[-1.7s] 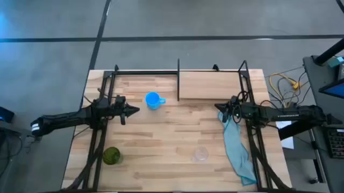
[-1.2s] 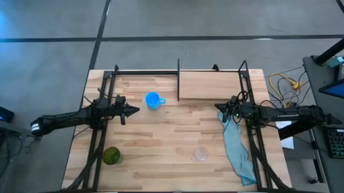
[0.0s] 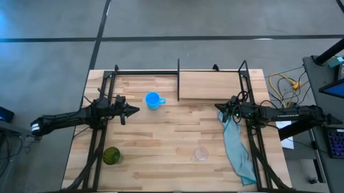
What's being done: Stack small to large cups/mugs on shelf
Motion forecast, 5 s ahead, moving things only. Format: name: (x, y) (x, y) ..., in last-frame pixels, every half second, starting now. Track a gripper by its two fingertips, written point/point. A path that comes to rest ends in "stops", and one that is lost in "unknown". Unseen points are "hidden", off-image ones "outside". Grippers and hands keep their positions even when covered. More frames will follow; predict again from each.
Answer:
robot's left gripper: (140, 111)/(140, 111) (140, 111)/(140, 111) (140, 111)/(140, 111) (140, 109)/(140, 110) (134, 101)/(134, 101) (126, 83)/(126, 84) (114, 82)/(114, 82) (107, 82)/(107, 82) (106, 82)/(106, 82) (104, 82)/(104, 83) (103, 82)/(103, 83)
robot's right gripper: (214, 105)/(214, 105) (214, 105)/(214, 105) (228, 92)/(228, 92) (201, 100)/(202, 100) (196, 117)/(196, 117) (194, 129)/(194, 129) (198, 133)/(198, 131) (201, 151)/(201, 148) (199, 148)/(199, 144) (200, 149)/(200, 146) (200, 145)/(200, 144)

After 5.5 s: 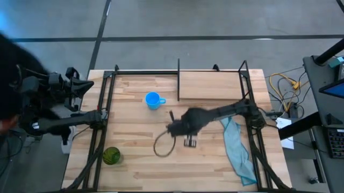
small clear plastic cup: (191, 138) (195, 90) (196, 83) (194, 83) (191, 83) (191, 83) hidden hidden hidden hidden (191, 83)
robot's left gripper: (103, 82)/(103, 83) (105, 83)/(105, 83) (109, 82)/(109, 82) (110, 80)/(110, 80) (110, 80)/(110, 80) (110, 80)/(110, 80) (110, 80)/(110, 80) (118, 82)/(118, 82) (140, 86)/(140, 87) (153, 93)/(153, 93) (158, 97)/(159, 99)
robot's right gripper: (191, 128)/(191, 128) (200, 84)/(200, 84) (203, 77)/(203, 77) (196, 77)/(196, 77) (194, 79)/(194, 78) (194, 75)/(195, 74) (187, 79)/(188, 77) (169, 97)/(169, 96) (174, 105)/(174, 103) (185, 106)/(185, 105) (194, 103)/(195, 101)

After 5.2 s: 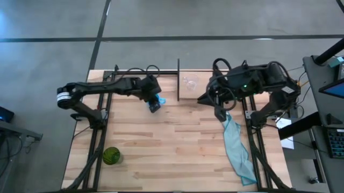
blue plastic mug: (154, 101) (162, 98) (169, 96) (181, 92) (204, 82) (210, 86) stops
robot's left gripper: (158, 99)/(160, 102) (158, 101)/(159, 103) (161, 101)/(161, 102) (178, 90)/(178, 90) (202, 81)/(202, 81) (208, 89)/(208, 89) stops
robot's right gripper: (199, 102)/(199, 100) (206, 99)/(206, 97) (210, 98)/(210, 96) (226, 76)/(226, 74) (231, 68)/(232, 67) (227, 72)/(228, 71) (225, 82)/(227, 80) (228, 95)/(231, 91) (221, 95)/(223, 92) (217, 91)/(219, 88) (217, 90)/(218, 89)

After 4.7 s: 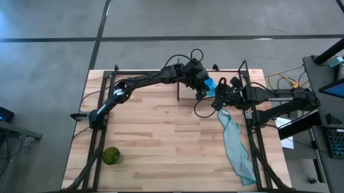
blue plastic mug: (210, 87) (210, 87) (214, 85) (211, 83) (209, 84) (205, 90) stops
robot's left gripper: (209, 89)/(209, 89) (209, 87)/(209, 89) (208, 79)/(209, 82) (196, 61)/(197, 65) (184, 53)/(185, 58) (184, 53)/(184, 58) (184, 53)/(184, 58) (182, 54)/(183, 59) (180, 56)/(181, 60) (180, 56)/(181, 60) (176, 53)/(176, 58)
robot's right gripper: (217, 90)/(218, 89) (217, 92)/(218, 91) (219, 91)/(220, 90) (218, 89)/(219, 89) (214, 89)/(215, 89) (213, 90)/(216, 89) (215, 88)/(217, 88) (218, 85)/(220, 85) (214, 86)/(216, 85) (210, 89)/(211, 89) (196, 96)/(196, 96)

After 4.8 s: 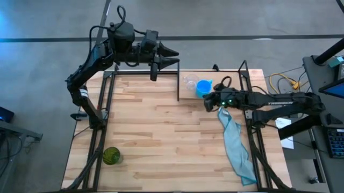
blue plastic mug: (204, 89) (204, 88) (205, 86) (207, 84) stops
green translucent cup: (112, 156) (112, 156) (112, 156) (112, 156) (112, 156) (112, 156) (112, 156) (112, 156) (112, 156) (122, 153) (152, 137)
robot's left gripper: (179, 55)/(179, 60) (174, 53)/(175, 58) (174, 52)/(174, 58) (174, 52)/(174, 58) (163, 58)/(164, 63) (141, 87)/(142, 91) (129, 119)/(129, 123) (116, 143)/(116, 147) (112, 146)/(112, 150) (121, 149)/(121, 150) (154, 129)/(154, 129)
robot's right gripper: (203, 96)/(203, 96) (193, 96)/(193, 96) (200, 93)/(200, 93) (204, 86)/(204, 86) (197, 93)/(197, 93) (192, 104)/(193, 104) (186, 106)/(186, 104) (189, 108)/(188, 106) (189, 108)/(188, 106) (189, 108)/(188, 106) (190, 113)/(189, 110)

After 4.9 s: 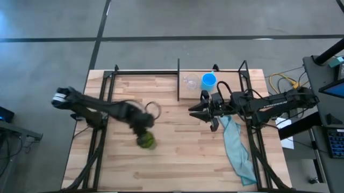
green translucent cup: (146, 140) (177, 122) (183, 115) (184, 112) (185, 112) stops
robot's left gripper: (146, 134)/(146, 134) (177, 115)/(177, 115) (183, 107)/(183, 108) (183, 104)/(183, 104) (186, 103)/(186, 104) (186, 102)/(186, 103) (181, 90)/(182, 92) (172, 82)/(173, 84) stops
robot's right gripper: (190, 113)/(189, 110) (199, 107)/(198, 104) (217, 102)/(215, 98) (215, 104)/(213, 100) (214, 105)/(212, 101) (208, 114)/(207, 110) (196, 118)/(196, 114) (190, 120)/(190, 116) stops

